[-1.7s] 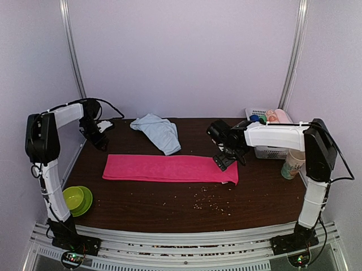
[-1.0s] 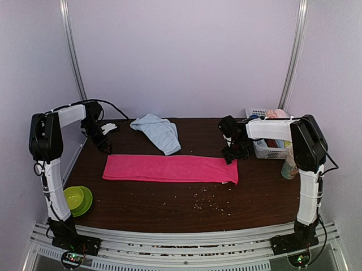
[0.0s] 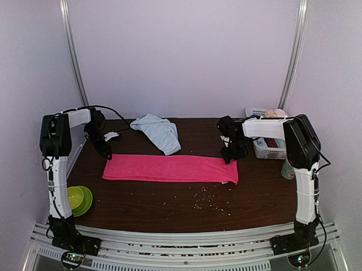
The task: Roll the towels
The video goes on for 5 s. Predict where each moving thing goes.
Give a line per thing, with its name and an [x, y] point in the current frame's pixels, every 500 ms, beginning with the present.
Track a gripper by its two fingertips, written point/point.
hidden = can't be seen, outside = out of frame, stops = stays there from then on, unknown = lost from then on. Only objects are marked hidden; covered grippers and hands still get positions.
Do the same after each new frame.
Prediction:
bright pink towel: [170, 169] [170, 169] [170, 165] [171, 156] [173, 164] [173, 173] [171, 165] stops
robot's left gripper: [109, 157]/[111, 159] [110, 158]/[110, 158] [107, 150]/[107, 150] [104, 142]/[104, 142] [99, 146]/[99, 146] [97, 154]/[97, 154] [107, 155]/[107, 155] [95, 144]/[108, 154] [114, 149]/[123, 162] [115, 157]/[121, 169] [115, 161]/[120, 175]
robot's right gripper: [227, 162]/[239, 157] [232, 161]/[234, 160] [235, 158]/[235, 158] [239, 145]/[239, 145] [246, 145]/[246, 145] [249, 152]/[249, 152] [231, 145]/[231, 145] [233, 147]/[244, 140] [198, 154]/[207, 147] [194, 164]/[203, 156] [198, 171]/[207, 163]

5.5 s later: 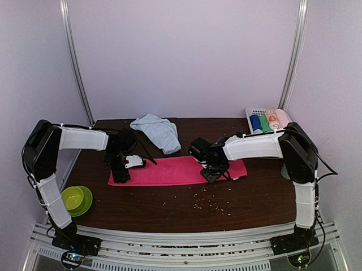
robot's left gripper: [120, 167]/[124, 182] [119, 167]/[123, 185] [118, 145]/[128, 161] [113, 146]/[122, 163] [115, 150]/[121, 168] [114, 150]/[119, 169] [111, 155]/[115, 174] [109, 156]/[113, 176] [110, 138]/[115, 159] [107, 144]/[115, 164] [107, 143]/[116, 164]
robot's right gripper: [210, 178]/[219, 170] [205, 169]/[216, 160] [182, 157]/[193, 152] [187, 162]/[198, 156] [195, 170]/[205, 162] [195, 172]/[209, 161] [203, 154]/[219, 145] [215, 159]/[228, 148] [224, 157]/[244, 150] [229, 165]/[246, 165] [229, 163]/[243, 166]

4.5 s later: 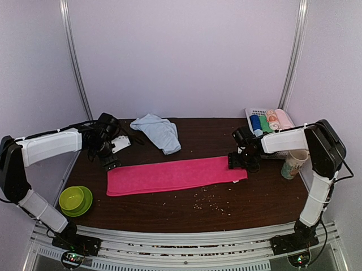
bright pink towel: [177, 175] [177, 175] [177, 175] [184, 175] [191, 175] [185, 176] [169, 177] [165, 178] [164, 178] stops
robot's left gripper: [107, 145]/[115, 165] [107, 143]/[116, 163] [106, 141]/[117, 161] [105, 140]/[116, 160] [105, 140]/[116, 160] [105, 141]/[116, 161] [92, 138]/[105, 156] [91, 140]/[103, 157] [91, 140]/[104, 156] [92, 141]/[104, 157] [96, 144]/[108, 160]
robot's right gripper: [230, 165]/[246, 165] [229, 163]/[243, 166] [234, 165]/[243, 167] [239, 168]/[239, 168] [256, 156]/[256, 156] [210, 150]/[210, 150] [160, 159]/[160, 159] [145, 161]/[145, 161] [139, 168]/[140, 168] [130, 172]/[136, 172] [133, 172]/[143, 172]

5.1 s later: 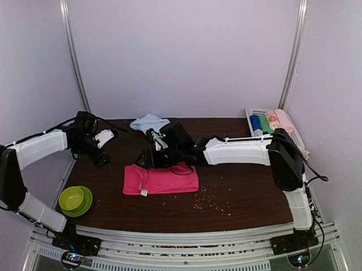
robot's left gripper: [98, 146]/[109, 162] [107, 147]/[118, 161] [125, 155]/[132, 160] [130, 163]/[135, 165] [131, 169]/[137, 171] [131, 169]/[135, 170] [132, 168]/[132, 168] [124, 163]/[124, 163] [116, 158]/[125, 165] [129, 172]/[133, 182] [131, 182]/[133, 188]
robot's right gripper: [135, 164]/[146, 164] [135, 164]/[146, 163] [177, 156]/[190, 155] [179, 162]/[191, 160] [178, 163]/[191, 161] [178, 165]/[190, 163] [178, 166]/[190, 163] [176, 169]/[189, 167] [177, 170]/[190, 166] [182, 169]/[193, 165] [184, 171]/[191, 169]

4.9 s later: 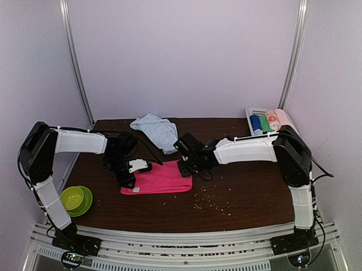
robot's left gripper: [131, 181]/[133, 188] [131, 183]/[134, 191] [131, 184]/[133, 195] [131, 182]/[132, 189] [128, 186]/[129, 191] [129, 188]/[129, 188] [128, 185]/[128, 186] [127, 192]/[127, 193] [125, 181]/[126, 197] [129, 162]/[131, 168] [135, 168]/[135, 169]
robot's right gripper: [182, 170]/[190, 167] [189, 178]/[195, 175] [192, 181]/[201, 176] [189, 182]/[198, 178] [188, 182]/[197, 178] [187, 183]/[197, 178] [187, 182]/[197, 178] [191, 188]/[199, 182] [191, 190]/[202, 182] [188, 186]/[196, 181] [177, 189]/[180, 188]

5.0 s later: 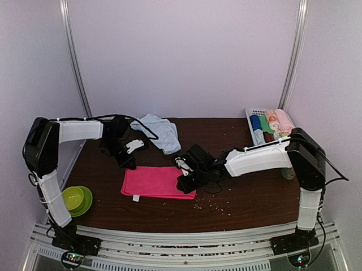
bright pink towel: [159, 182] [159, 182] [159, 182] [159, 182] [160, 182] [169, 180] [174, 180] [174, 180] [172, 181] [169, 185] [168, 186]
robot's left gripper: [135, 168]/[135, 168] [132, 169]/[132, 169] [122, 152]/[131, 165] [121, 168]/[129, 176] [125, 168]/[132, 176] [139, 157]/[144, 167] [149, 124]/[158, 143] [131, 161]/[138, 177] [136, 175]/[142, 188] [142, 170]/[148, 181] [157, 162]/[164, 175]
robot's right gripper: [177, 188]/[180, 187] [180, 194]/[183, 192] [178, 189]/[194, 181] [186, 168]/[207, 157] [189, 168]/[209, 157] [199, 169]/[220, 159] [212, 164]/[233, 155] [207, 170]/[226, 159] [205, 181]/[223, 167] [196, 193]/[213, 177] [204, 199]/[222, 185]

